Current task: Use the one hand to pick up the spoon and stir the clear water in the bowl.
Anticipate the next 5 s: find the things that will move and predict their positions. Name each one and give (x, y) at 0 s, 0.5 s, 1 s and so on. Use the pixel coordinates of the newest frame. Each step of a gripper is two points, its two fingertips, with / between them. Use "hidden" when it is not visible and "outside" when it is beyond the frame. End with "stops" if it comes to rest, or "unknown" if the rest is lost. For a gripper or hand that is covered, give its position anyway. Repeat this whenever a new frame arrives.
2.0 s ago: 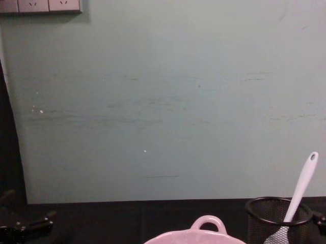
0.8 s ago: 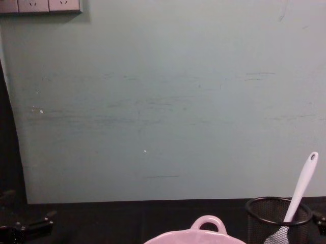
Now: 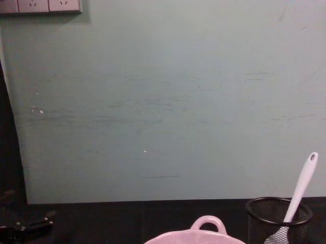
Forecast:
white silicone spatula: (292, 211) (292, 211) (292, 211) (292, 211) (291, 205) (287, 173) (280, 145) (277, 139) (275, 139) (271, 137) (267, 136)
robot's right gripper: outside (312, 176)/outside (282, 153)/(300, 173) (288, 158)/(297, 169) (302, 159)/(304, 162) (293, 118)/(296, 120) (270, 84)/(274, 83) (268, 84)/(271, 83) (268, 84)/(272, 82) (269, 84)/(272, 83) (261, 81)/(264, 80)

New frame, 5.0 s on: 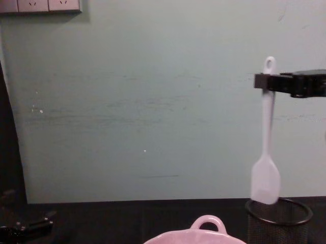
white silicone spatula: (267, 136) (216, 134) (189, 184) (173, 201) (174, 207) (210, 203) (185, 217) (162, 206) (200, 200) (201, 206) (181, 211)
robot's right gripper: (261, 81)/(264, 80) (208, 76)/(211, 75) (176, 129)/(180, 127) (163, 148)/(166, 147) (159, 157)/(162, 156) (200, 151)/(203, 149) (175, 163)/(179, 161) (151, 155)/(155, 153) (193, 147)/(196, 146) (200, 157)/(203, 155) (154, 159)/(158, 156)

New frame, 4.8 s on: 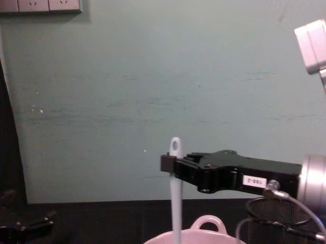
white silicone spatula: (177, 216) (189, 204) (205, 199) (200, 206) (166, 208) (194, 198) (212, 202) (188, 204) (169, 203) (208, 196) (196, 210)
robot's right gripper: (164, 162)/(168, 159) (160, 154)/(164, 152) (203, 143)/(207, 142) (192, 157)/(196, 155) (151, 155)/(155, 153) (184, 150)/(188, 149) (206, 150)/(210, 148) (174, 157)/(178, 155) (155, 149)/(159, 147) (201, 144)/(205, 143) (194, 155)/(198, 153)

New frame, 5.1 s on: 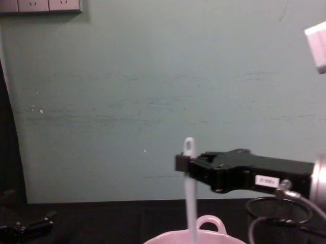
white silicone spatula: (192, 213) (159, 205) (199, 200) (199, 207) (172, 210) (189, 200) (195, 195) (174, 195) (230, 136) (262, 137) (275, 166)
robot's right gripper: (179, 161)/(183, 159) (147, 152)/(151, 150) (192, 150)/(196, 148) (199, 156)/(203, 154) (149, 159)/(154, 157) (173, 150)/(177, 148) (190, 157)/(194, 155) (159, 145)/(163, 142) (227, 78)/(231, 77) (263, 68)/(267, 68) (269, 110)/(272, 111)

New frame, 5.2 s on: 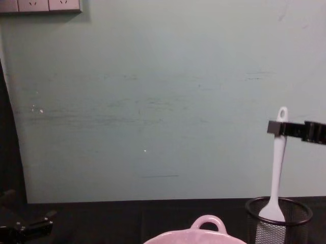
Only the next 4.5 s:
white silicone spatula: (276, 184) (281, 193) (287, 201) (292, 210) stops
robot's right gripper: (272, 127)/(275, 128) (279, 145)/(282, 146) (290, 159)/(297, 163) (295, 165)/(313, 174) (325, 175)/outside outside (317, 217)/outside stops

